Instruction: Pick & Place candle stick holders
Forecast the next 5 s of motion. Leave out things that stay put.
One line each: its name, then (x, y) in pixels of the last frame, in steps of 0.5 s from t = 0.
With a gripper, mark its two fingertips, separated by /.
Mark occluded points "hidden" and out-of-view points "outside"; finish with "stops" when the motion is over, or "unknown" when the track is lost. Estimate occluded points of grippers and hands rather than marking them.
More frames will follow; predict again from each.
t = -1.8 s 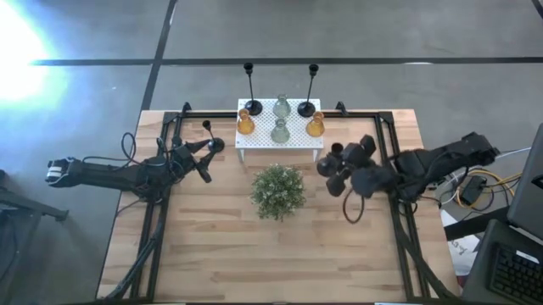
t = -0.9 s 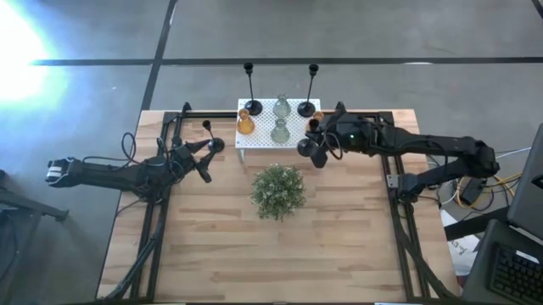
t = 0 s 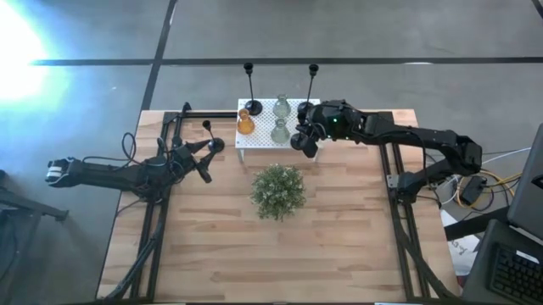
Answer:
robot's left gripper: (210, 140)/(217, 148) (210, 140)/(217, 148) (210, 140)/(217, 148) (210, 140)/(217, 148) (210, 140)/(217, 148) (210, 140)/(217, 148) (210, 140)/(217, 148) (210, 140)/(217, 148) (210, 140)/(217, 148) (207, 140)/(215, 147) (197, 139)/(207, 143)
robot's right gripper: (297, 127)/(297, 126) (297, 123)/(297, 122) (296, 123)/(296, 123) (295, 125)/(296, 123) (295, 126)/(299, 119) (312, 136)/(316, 128) (335, 169)/(336, 164) (336, 175)/(336, 175) (342, 165)/(342, 165) (347, 161)/(347, 161) (346, 162)/(346, 162)

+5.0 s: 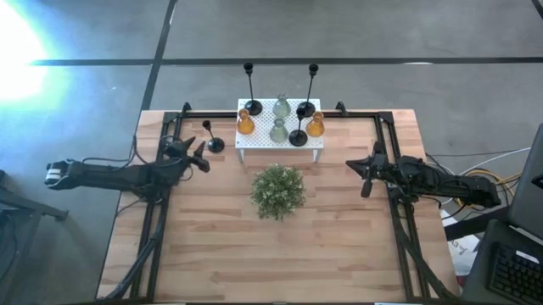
short black candlestick holder: (214, 139) (214, 139) (214, 139) (214, 139) (212, 133) (212, 128) (231, 139) (250, 138) (256, 132) stops
robot's left gripper: (197, 139)/(207, 143) (203, 139)/(212, 143) (209, 133)/(217, 137) (210, 128)/(218, 131) (211, 125)/(212, 125) (212, 116)/(213, 116) (235, 130)/(235, 130) (256, 128)/(256, 129) (262, 124)/(263, 124) (265, 121)/(266, 121) (265, 119)/(265, 119)

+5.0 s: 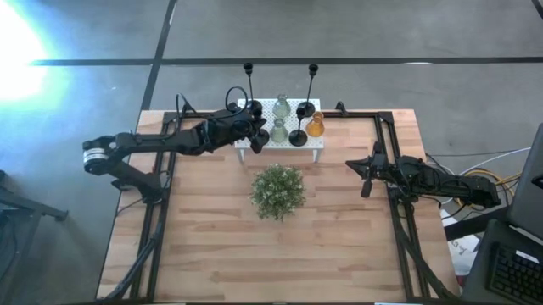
robot's left gripper: (265, 119)/(265, 119) (266, 119)/(266, 120) (264, 117)/(268, 123) (257, 117)/(263, 125) (234, 129)/(238, 138) (223, 158)/(223, 159) (212, 169)/(212, 170) (213, 172)/(213, 172) (215, 166)/(215, 166) stops

